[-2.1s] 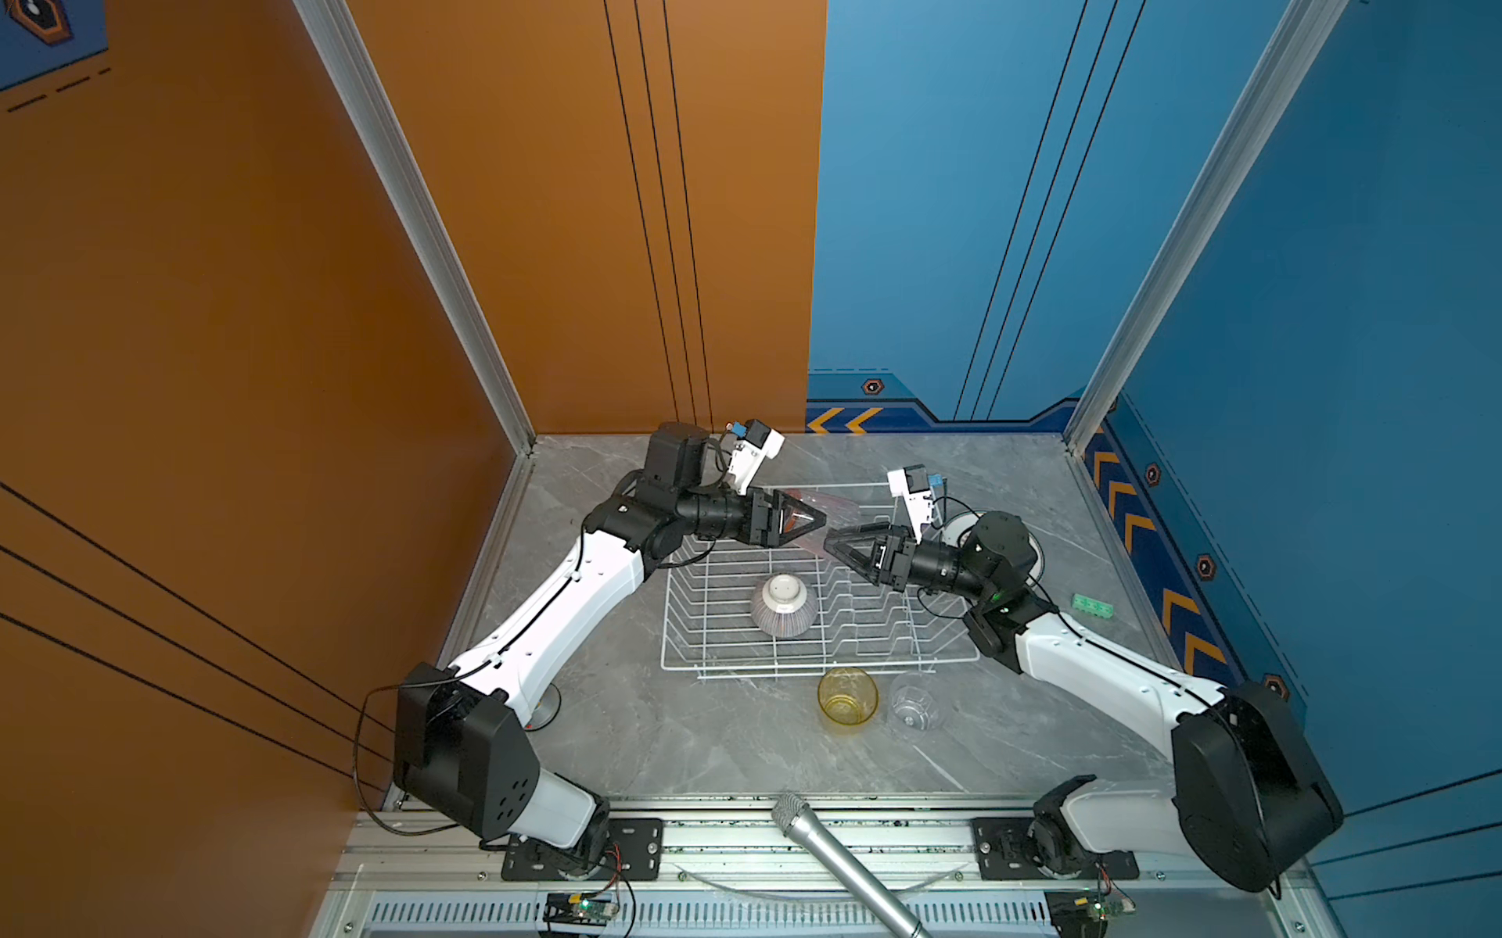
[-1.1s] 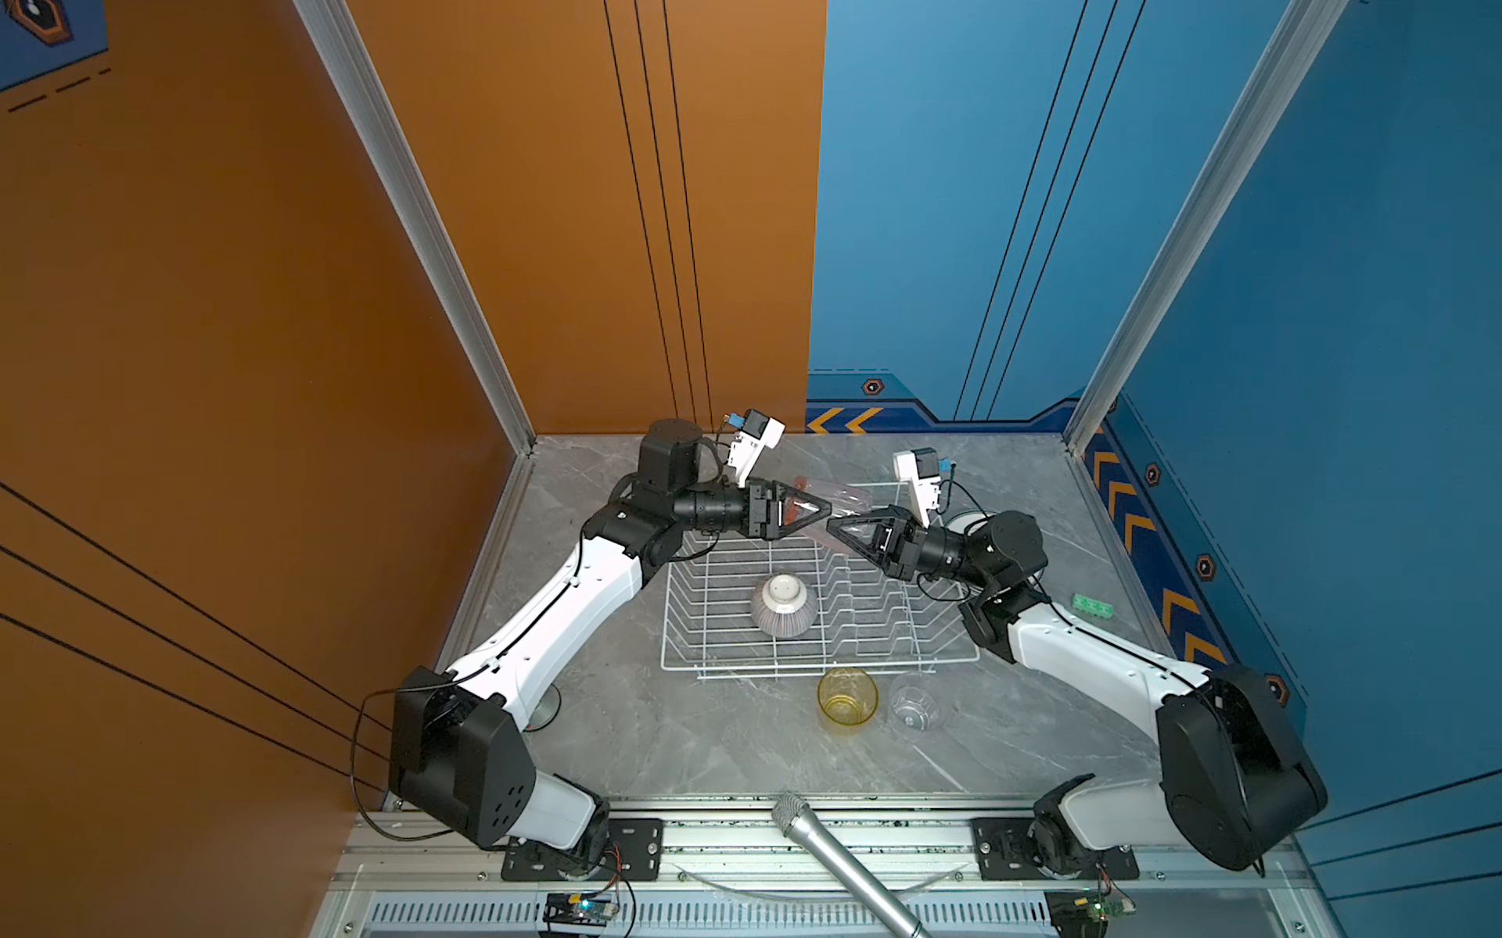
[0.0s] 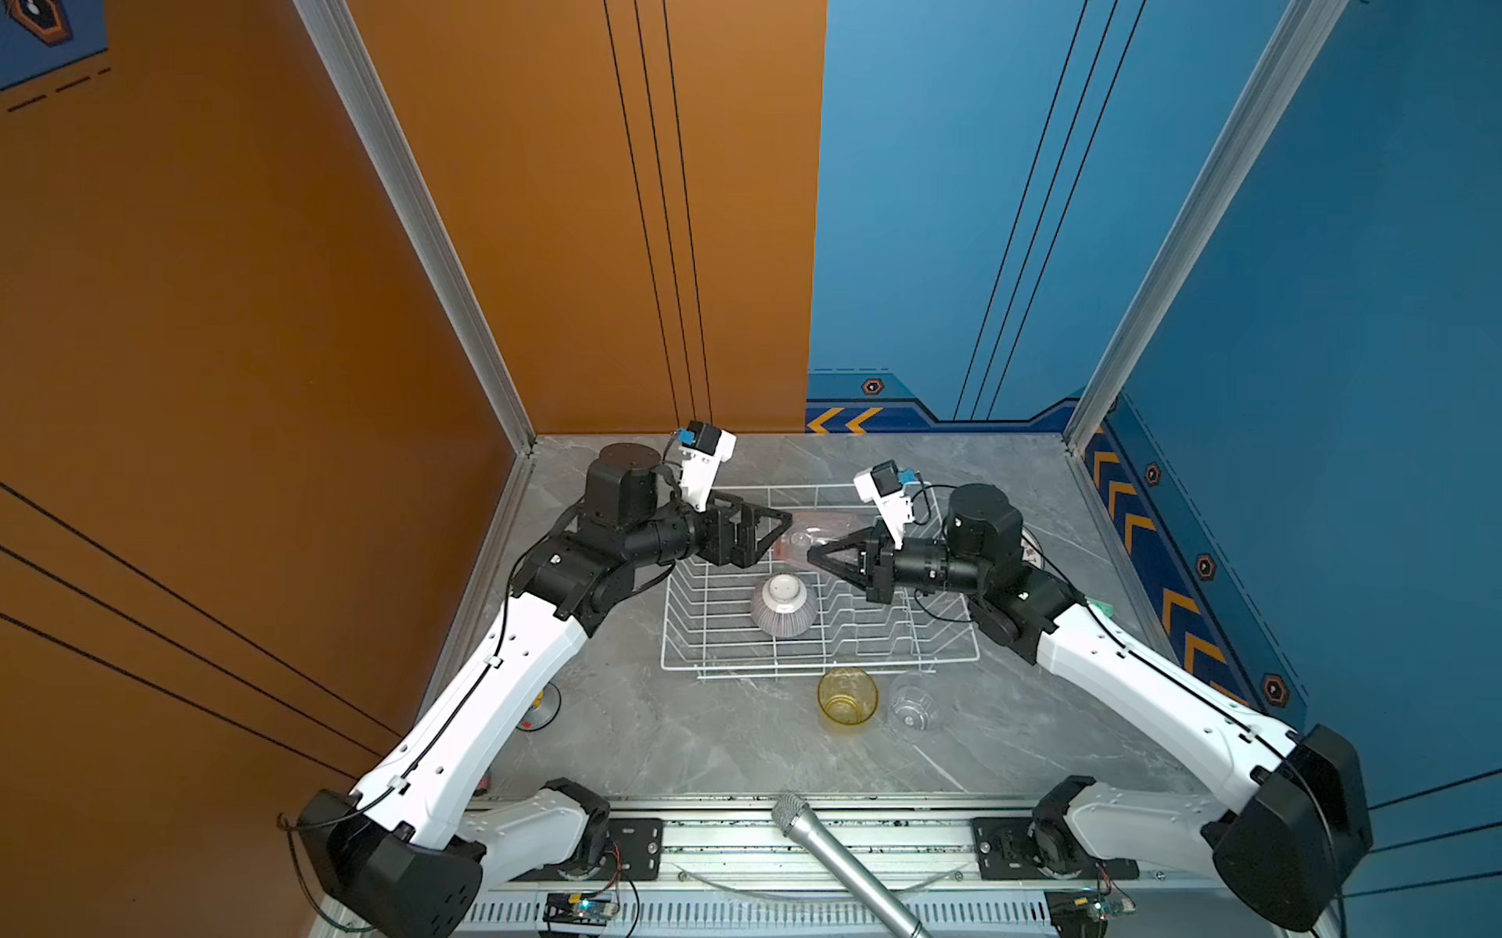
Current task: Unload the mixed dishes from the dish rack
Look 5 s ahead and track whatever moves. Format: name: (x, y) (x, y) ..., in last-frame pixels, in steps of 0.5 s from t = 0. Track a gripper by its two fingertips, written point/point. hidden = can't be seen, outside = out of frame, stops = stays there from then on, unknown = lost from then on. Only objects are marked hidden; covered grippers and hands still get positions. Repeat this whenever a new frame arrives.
pink translucent cup: (803, 537) (772, 668) hidden hidden hidden hidden hidden hidden hidden hidden hidden
robot's left gripper: (743, 504)/(789, 520) (676, 522)/(735, 530) (673, 528)/(732, 536) (677, 532)/(735, 542) (678, 533)/(736, 544) (680, 533)/(738, 545) stops
robot's right gripper: (810, 555)/(811, 554) (783, 686)/(783, 684) (777, 731)/(778, 728) (777, 732)/(778, 730) (781, 732)/(782, 730) (783, 732)/(783, 730) (783, 734)/(784, 731) (781, 734)/(781, 731) (783, 737)/(784, 723) (783, 741)/(785, 706) (780, 725)/(784, 686)

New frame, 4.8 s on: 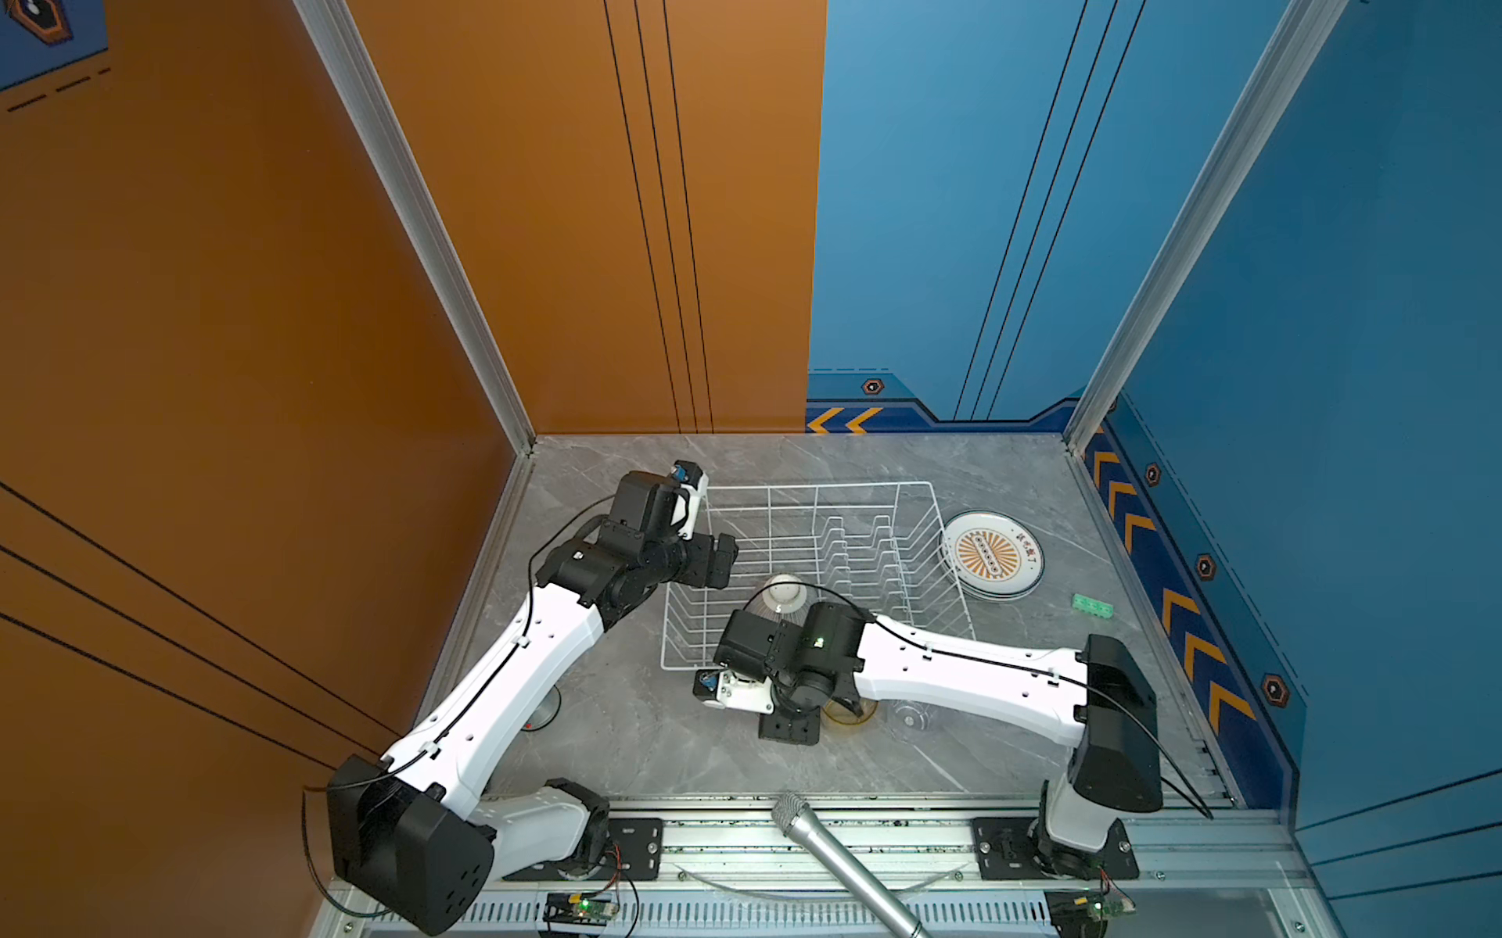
robot's left gripper: (679, 540)/(736, 553) (700, 549)/(754, 568) (757, 550)/(806, 580) (777, 548)/(823, 579) (773, 555)/(813, 580) (773, 575)/(809, 595) (773, 579)/(807, 597) (772, 583)/(803, 599) (772, 585)/(801, 600) stops
robot's right gripper: (778, 734)/(781, 697) (801, 678)/(816, 635) (860, 589)/(898, 567) (887, 573)/(928, 562) (885, 571)/(926, 560) (886, 574)/(927, 564) (886, 574)/(928, 563) (887, 573)/(929, 563) (887, 573)/(930, 563) (886, 574)/(928, 564) (873, 584)/(913, 575)

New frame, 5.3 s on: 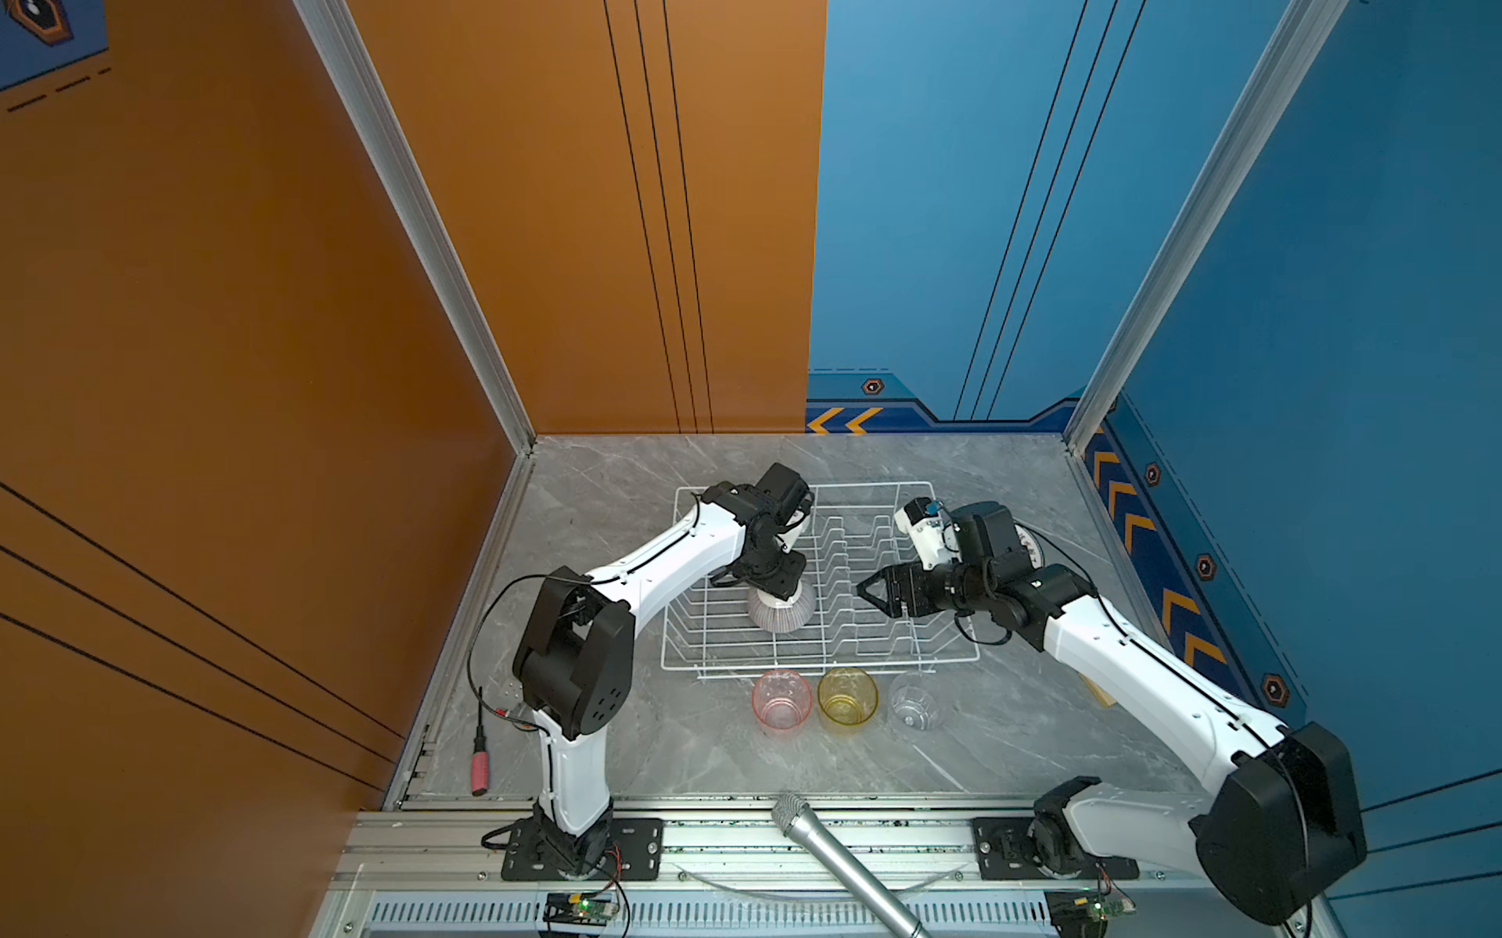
pale striped ceramic bowl: (781, 600) (784, 591) (793, 579) (802, 569) (811, 560) (821, 554) (832, 548) stops
robot's left gripper: (766, 579)/(792, 591) (763, 568)/(789, 578) (767, 558)/(792, 565) (775, 547)/(799, 552) (781, 544)/(803, 548) (790, 538)/(811, 542) (801, 533)/(820, 535) (809, 527)/(827, 530) (815, 526)/(833, 529) (816, 526)/(834, 528) (802, 523)/(831, 528)
robot's right gripper: (861, 589)/(897, 582) (845, 593)/(871, 589) (839, 595)/(851, 595) (835, 590)/(843, 591) (839, 573)/(843, 575) (841, 560)/(842, 562) (841, 550)/(839, 552) stops

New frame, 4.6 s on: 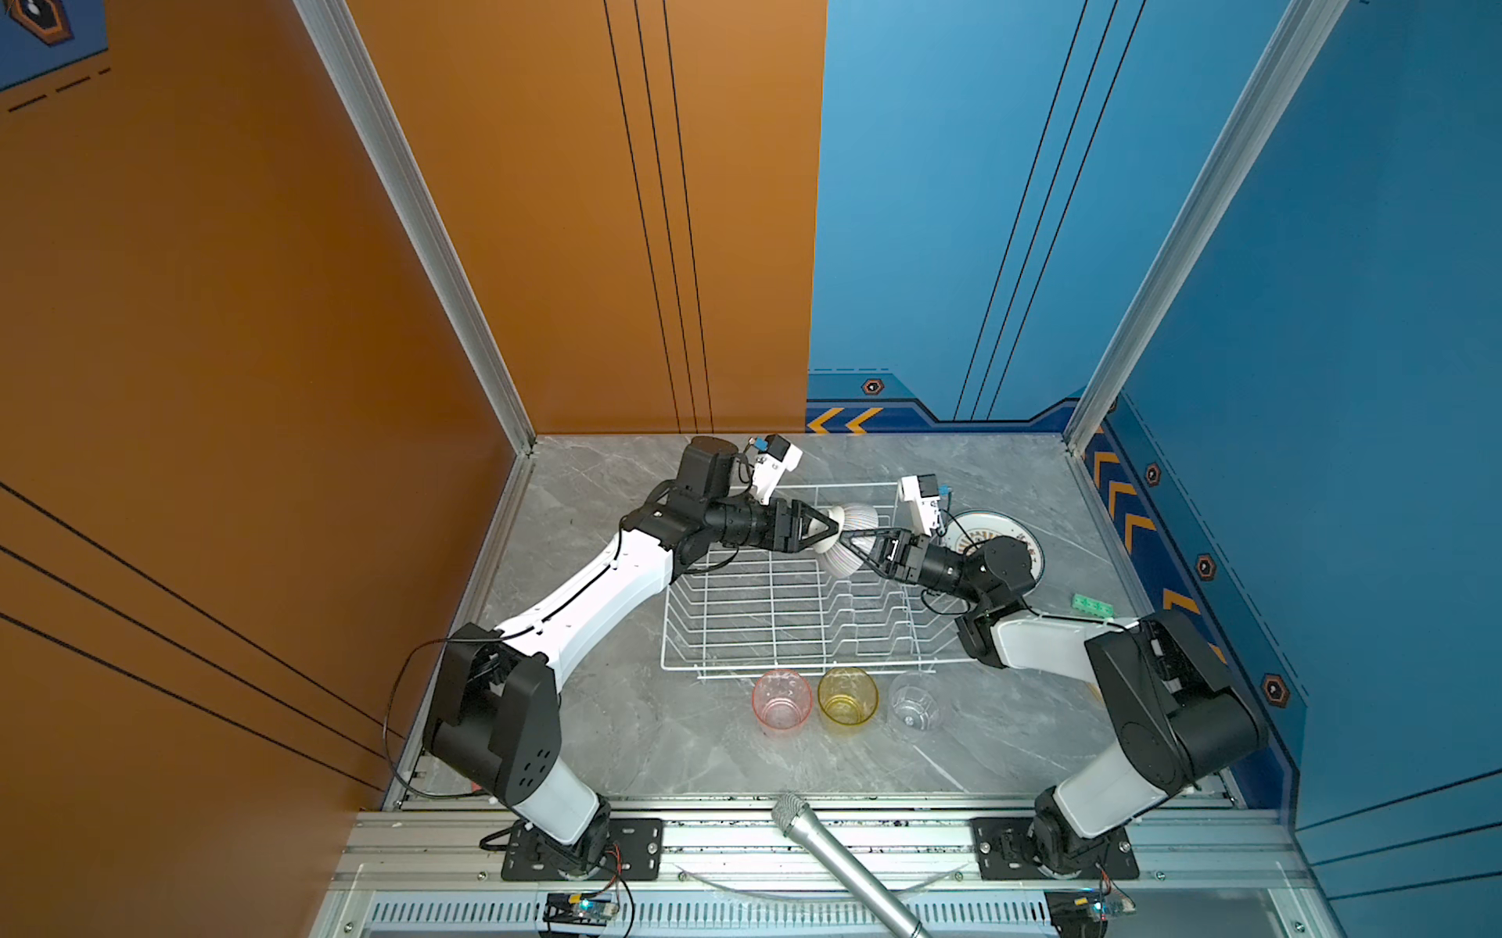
pale striped ceramic bowl: (847, 539) (843, 546) (807, 577) (732, 709) hidden hidden hidden hidden hidden hidden hidden
robot's left gripper: (816, 526)/(838, 529) (793, 519)/(823, 525) (715, 519)/(757, 525) (660, 523)/(706, 523) (648, 522)/(694, 522) stops
robot's right gripper: (842, 536)/(841, 536) (836, 545)/(836, 545) (796, 593)/(798, 592) (732, 739)/(732, 735) (712, 788)/(711, 785) (721, 766)/(720, 763) (721, 751)/(721, 748) (719, 748)/(719, 743) (727, 759)/(723, 732) (715, 761)/(711, 723) (739, 730)/(739, 688)

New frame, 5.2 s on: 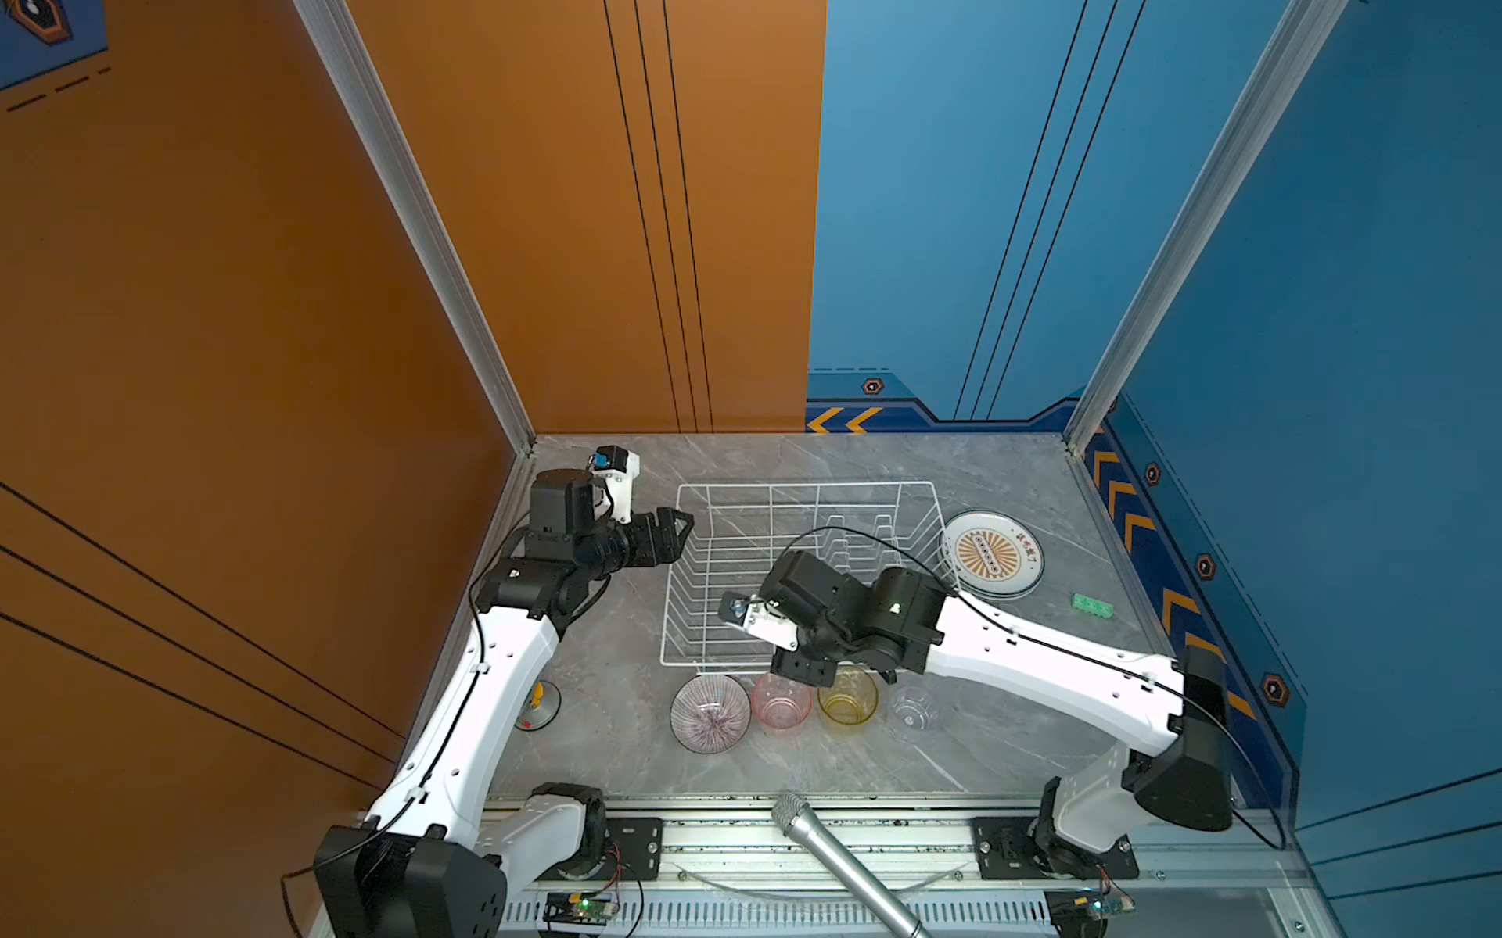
robot's left gripper: (646, 523)/(691, 521) (631, 544)/(676, 539) (611, 556)/(663, 549) (597, 577)/(653, 576) (605, 575)/(659, 579) (606, 564)/(661, 569) stops
robot's right gripper: (779, 662)/(790, 618) (897, 559)/(941, 535) (969, 544)/(1020, 545) (980, 543)/(1033, 550) (980, 546)/(1036, 556) (989, 553)/(1047, 567) (995, 545)/(1053, 560) (994, 548)/(1052, 561) (979, 561)/(1037, 571) stops

